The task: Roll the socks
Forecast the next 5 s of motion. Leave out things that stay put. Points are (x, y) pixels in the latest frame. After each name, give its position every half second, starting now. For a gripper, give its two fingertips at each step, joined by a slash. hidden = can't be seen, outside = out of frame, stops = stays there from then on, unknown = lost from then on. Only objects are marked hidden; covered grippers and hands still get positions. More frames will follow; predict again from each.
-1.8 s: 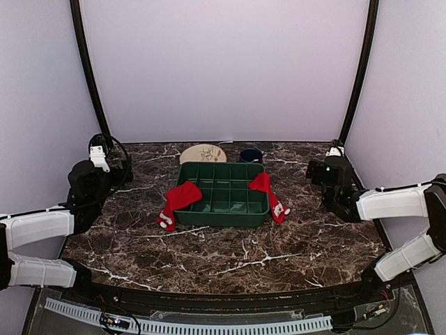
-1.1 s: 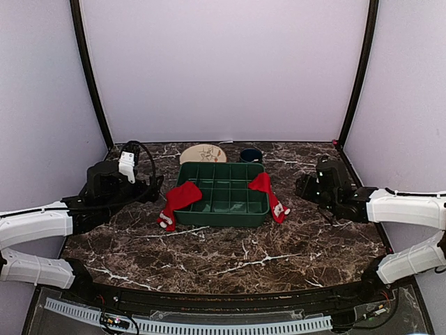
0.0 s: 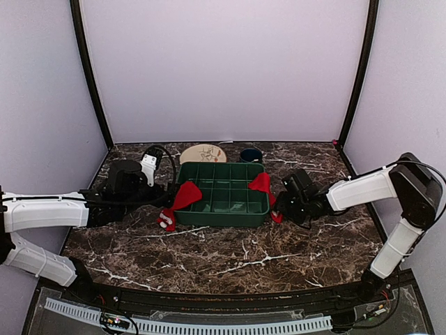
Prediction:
red Santa sock: (268, 195) (266, 195) (272, 191) (278, 178) (296, 184) (310, 189) (308, 187) (306, 185) (298, 186) (277, 186) (241, 184)
red Santa sock: (178, 202) (178, 202) (178, 202) (178, 202) (178, 202) (177, 202) (167, 202) (156, 201) (142, 202) (126, 203) (115, 203)
green divided tray: (222, 194) (222, 194) (222, 194) (222, 194) (222, 194) (220, 194) (209, 196) (199, 198) (184, 197) (166, 192) (152, 188)
robot's left gripper: (153, 176)/(179, 185) (150, 174)/(178, 183) (148, 169)/(176, 178) (157, 169)/(184, 179) (159, 165)/(184, 172) (167, 170)/(187, 176) (174, 176)/(182, 178) (170, 176)/(172, 177) (140, 177)/(143, 177) (121, 182)/(123, 181) (105, 182)/(107, 181)
robot's right gripper: (274, 205)/(288, 213) (282, 213)/(283, 213) (295, 199)/(296, 199) (303, 174)/(304, 175) (316, 163)/(316, 164) (317, 163)/(318, 164) (316, 164)/(316, 164) (314, 164)/(315, 164) (307, 165)/(308, 165) (281, 176)/(282, 176) (241, 167)/(242, 167)

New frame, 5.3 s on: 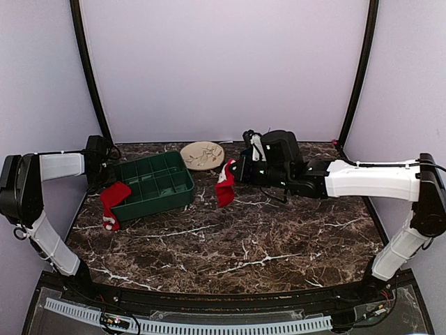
red Santa sock: (225, 186) (225, 191) (209, 173) (232, 218) (234, 221) (238, 224) stops
robot's left gripper: (105, 182)/(107, 181) (97, 185)/(111, 180) (101, 163)/(116, 158) (162, 176)/(179, 178) (196, 194)/(212, 199) (207, 204)/(221, 210) (205, 210)/(218, 217) (209, 204)/(221, 213) (216, 202)/(224, 212) (226, 202)/(231, 214) (223, 200)/(228, 212)
robot's right gripper: (230, 168)/(230, 168) (234, 181)/(234, 181) (216, 159)/(216, 160) (256, 217)/(256, 218) (261, 220)/(264, 221) (263, 228)/(269, 230) (261, 242)/(265, 242) (256, 248)/(262, 248) (265, 233)/(276, 231) (267, 226)/(275, 224) (262, 235)/(268, 233)

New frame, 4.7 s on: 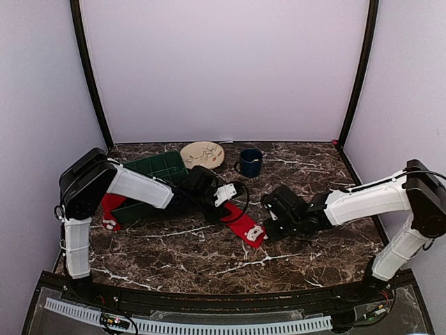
red Santa sock: (241, 223) (238, 224) (228, 227) stops
robot's left gripper: (225, 202)/(230, 213) (223, 198)/(228, 210) (217, 188)/(226, 200) (203, 188)/(216, 198) (196, 205)/(209, 214) (198, 218)/(211, 229) (192, 224)/(205, 234) (191, 224)/(205, 234) (190, 225)/(203, 235) (189, 229)/(202, 239) (196, 232)/(207, 244)
robot's right gripper: (266, 229)/(273, 226) (258, 238)/(265, 236) (240, 253)/(246, 251) (224, 246)/(233, 242) (232, 238)/(245, 226) (234, 255)/(243, 238) (235, 263)/(241, 244) (232, 257)/(237, 240) (233, 252)/(236, 244) (231, 256)/(233, 252) (232, 251)/(232, 250)

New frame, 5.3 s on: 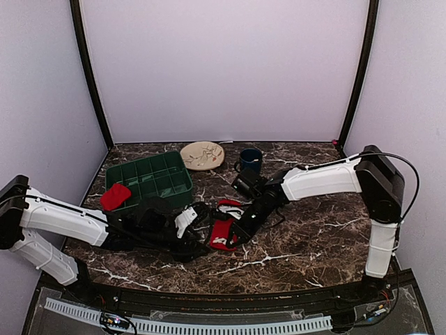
robot's left gripper: (200, 237)/(209, 251) (208, 237)/(216, 251) (213, 240)/(219, 253) (215, 244)/(218, 250) (216, 247)/(216, 248) (213, 248)/(214, 250) (211, 244)/(212, 245) (210, 246)/(211, 247) stops
robot's right gripper: (228, 246)/(229, 246) (229, 247)/(229, 247) (229, 247)/(229, 247) (229, 248)/(229, 248) (229, 248)/(231, 247) (232, 247)/(236, 245) (243, 243)/(248, 241) (239, 243)/(244, 236) (234, 252)/(237, 242) (222, 256)/(225, 242) (222, 259)/(223, 246)

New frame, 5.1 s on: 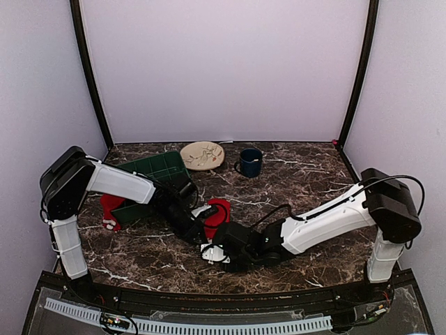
red Santa sock: (216, 225) (213, 224) (210, 224) (209, 226) (211, 229) (212, 231) (214, 233) stops
robot's left gripper: (206, 247)/(207, 247) (206, 247)/(207, 248) (206, 247)/(206, 247) (196, 237)/(203, 240) (189, 231)/(195, 234) (189, 235)/(194, 240) (198, 243)/(203, 252) (201, 244)/(206, 257) (208, 248)/(210, 260) stops
robot's right gripper: (221, 259)/(222, 246) (220, 251)/(220, 242) (218, 248)/(218, 246) (217, 250)/(217, 249) (216, 254)/(216, 253) (217, 257)/(217, 256) (216, 254)/(216, 254) (218, 258)/(218, 257) stops

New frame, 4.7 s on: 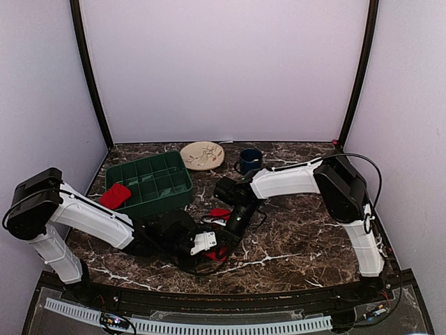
red Santa sock: (217, 234) (217, 234) (218, 233) (214, 233) (212, 234) (210, 235) (209, 237) (208, 238) stops
robot's left gripper: (208, 249)/(210, 259) (210, 254)/(210, 256) (211, 254)/(211, 256) (210, 256)/(210, 257) (205, 251)/(206, 252) (207, 256)/(208, 257) (206, 259)/(207, 260) (205, 260)/(205, 261) (204, 262)/(204, 262) (203, 261)/(203, 262) (199, 248)/(202, 251)
robot's right gripper: (218, 258)/(219, 257) (219, 258)/(219, 258) (219, 257)/(221, 255) (223, 245)/(227, 243) (232, 240)/(236, 236) (234, 247)/(238, 239) (226, 253)/(230, 241) (216, 259)/(218, 246) (215, 266)/(216, 253) (213, 263)/(213, 259) (213, 262)/(214, 260)

